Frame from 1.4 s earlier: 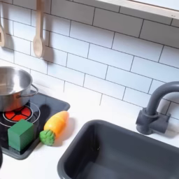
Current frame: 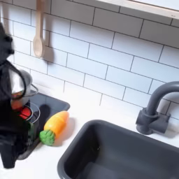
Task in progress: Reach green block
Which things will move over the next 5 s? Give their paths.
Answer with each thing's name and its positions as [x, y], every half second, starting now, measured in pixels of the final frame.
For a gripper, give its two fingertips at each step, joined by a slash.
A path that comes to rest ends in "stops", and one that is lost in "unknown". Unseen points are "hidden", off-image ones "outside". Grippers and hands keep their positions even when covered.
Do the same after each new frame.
gripper: outside/[13, 159] outside/[18, 135] outside/[25, 123] [5, 108]/[31, 116] [4, 110]/[28, 118] [1, 117]/[25, 126] [0, 122]/[23, 130] [3, 125]/[25, 134] [7, 128]/[29, 138] [10, 137]/[31, 147] [11, 139]/[32, 148]

